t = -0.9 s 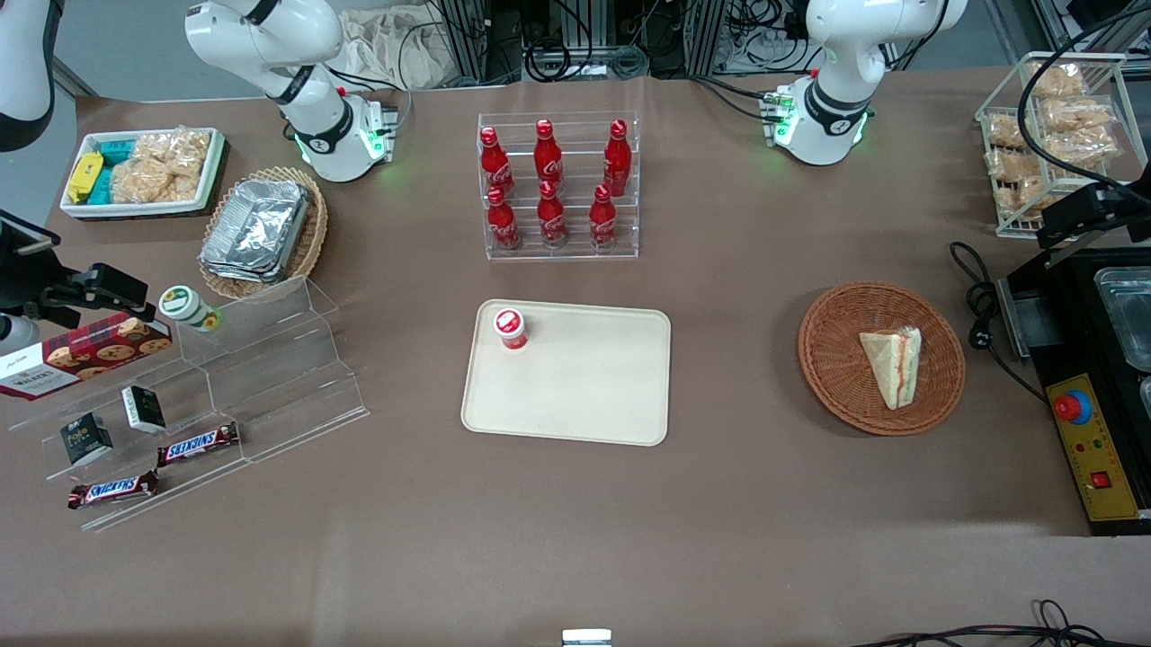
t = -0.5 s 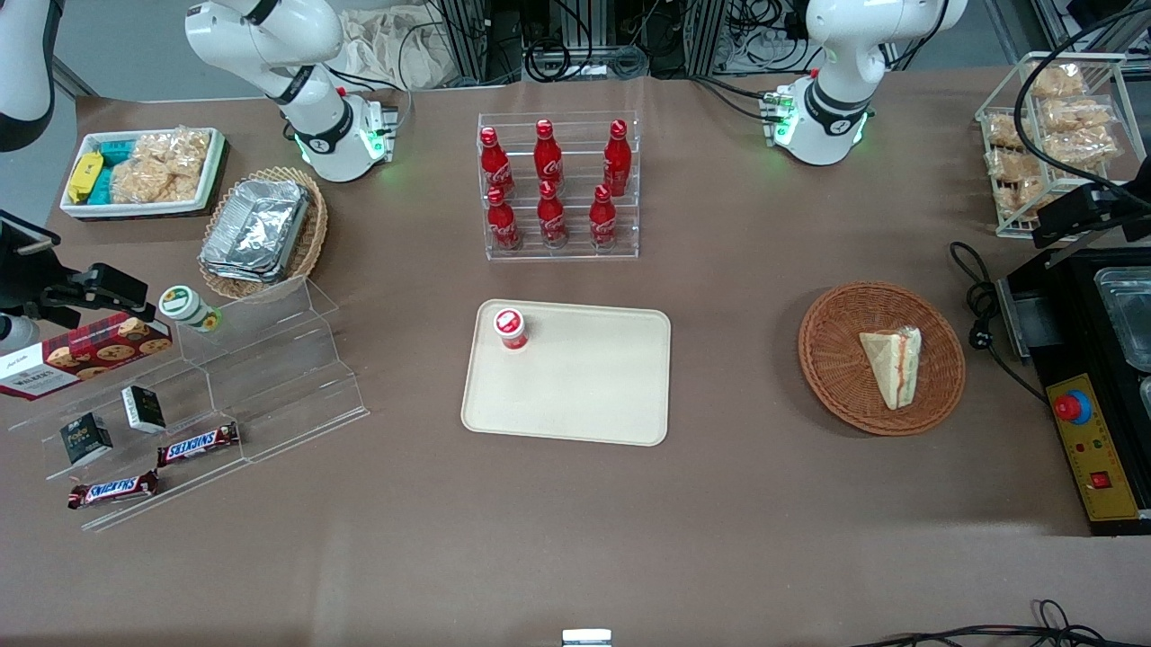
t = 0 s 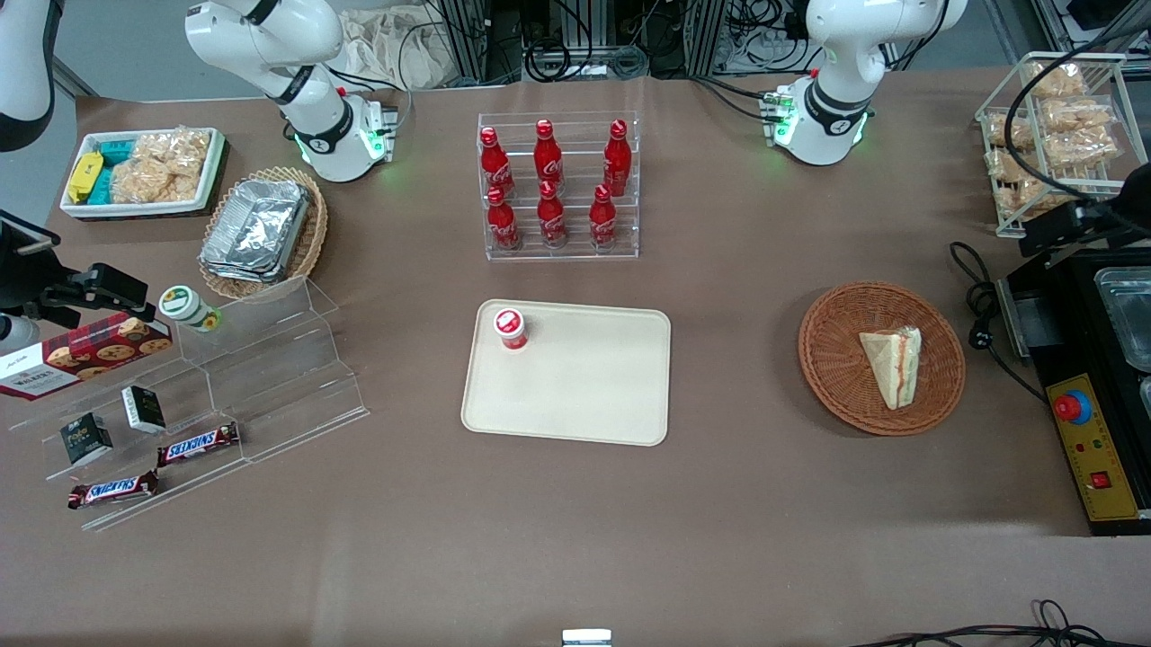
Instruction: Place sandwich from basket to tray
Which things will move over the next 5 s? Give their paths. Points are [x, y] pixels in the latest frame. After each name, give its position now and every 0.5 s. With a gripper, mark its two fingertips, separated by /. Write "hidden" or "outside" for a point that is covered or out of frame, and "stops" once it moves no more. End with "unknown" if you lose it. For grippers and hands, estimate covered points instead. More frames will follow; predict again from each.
wrapped triangular sandwich: [892, 365] [892, 365] [892, 365] [892, 365] [892, 365] [903, 365] [903, 364] [825, 363] [748, 361] [687, 359] hidden
gripper: [1026, 260]/[1103, 252] [973, 310]/[1039, 302] [925, 331]/[981, 323] [889, 345]/[938, 338] [879, 352]/[923, 346] [896, 354]/[911, 352] [910, 341]/[926, 337] [817, 327]/[833, 320] [717, 337]/[733, 333] [663, 332]/[677, 332] [649, 328]/[663, 328]

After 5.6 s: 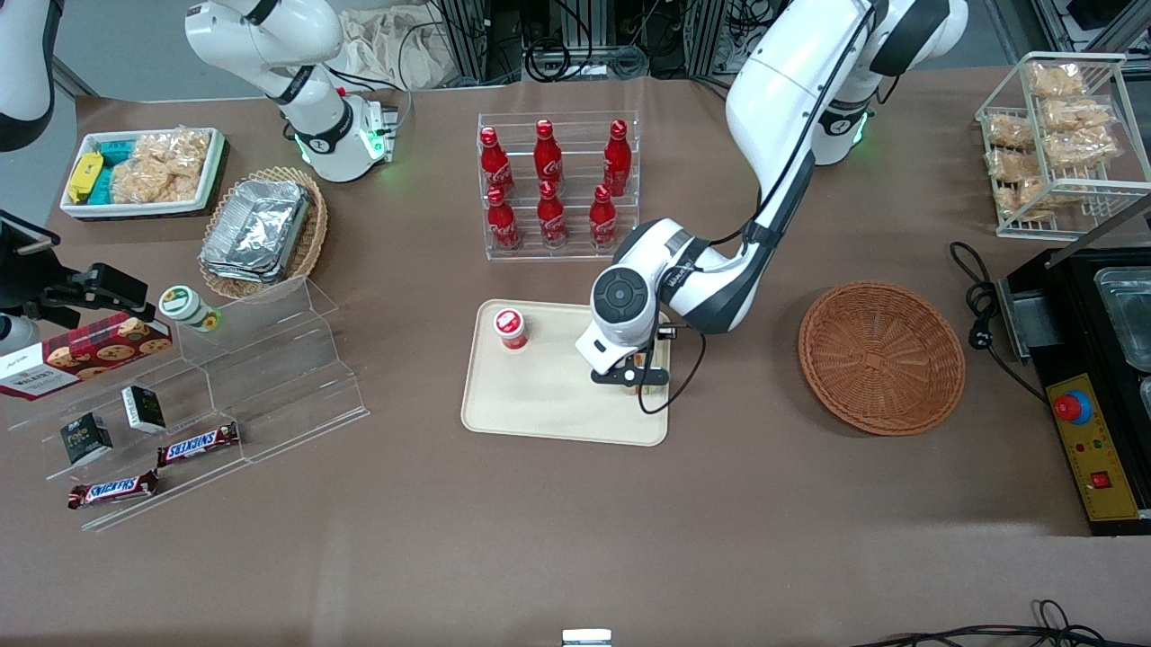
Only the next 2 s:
gripper: [636, 345]/[650, 345] [621, 350]/[660, 349] [617, 361]/[668, 350] [741, 357]/[799, 337] [916, 315]/[985, 299]

